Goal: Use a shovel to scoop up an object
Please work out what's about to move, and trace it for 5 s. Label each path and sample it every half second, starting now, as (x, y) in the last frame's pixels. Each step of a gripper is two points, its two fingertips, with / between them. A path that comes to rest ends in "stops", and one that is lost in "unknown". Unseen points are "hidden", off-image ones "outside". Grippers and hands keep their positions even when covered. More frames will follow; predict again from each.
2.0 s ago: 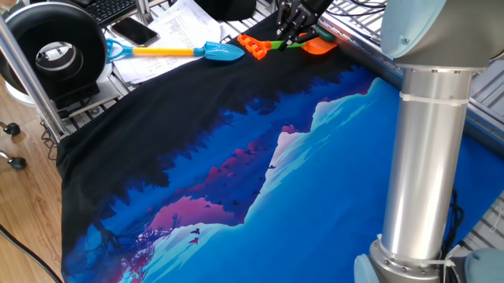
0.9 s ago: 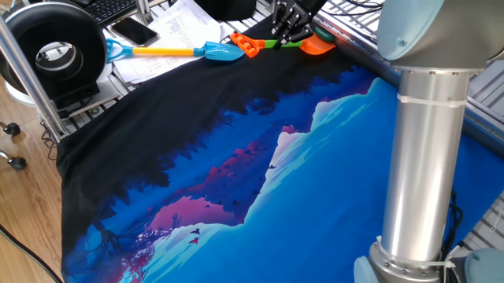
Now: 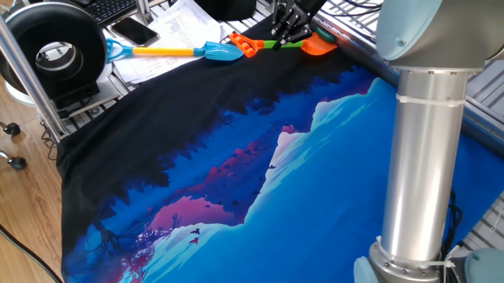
orange toy shovel with green shaft: (284, 44) (283, 44) (282, 44) (277, 43) (274, 43) (271, 42) (266, 43) (263, 44) (262, 45) (262, 49) (259, 55)
dark green toy cucumber: (326, 35) (327, 35) (327, 36) (324, 37) (321, 38) (319, 38) (317, 38) (315, 38) (302, 42) (299, 47) (296, 50)
gripper: (272, 49)/(270, 47) (271, 50)/(268, 47) (268, 49)/(265, 47) (263, 47)/(261, 45) (260, 47)/(258, 44) (256, 46)/(254, 44) (250, 47)/(248, 45) (246, 49)/(244, 46) (244, 51)/(242, 48) (242, 53)/(241, 51) (240, 59)/(236, 50)

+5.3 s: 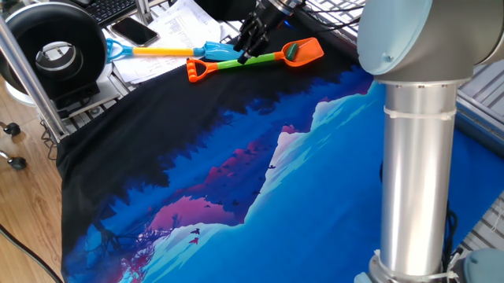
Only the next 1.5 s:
gripper: (239, 62)/(235, 52) (241, 59)/(241, 59) (246, 60)/(246, 60) (249, 60)/(249, 59)

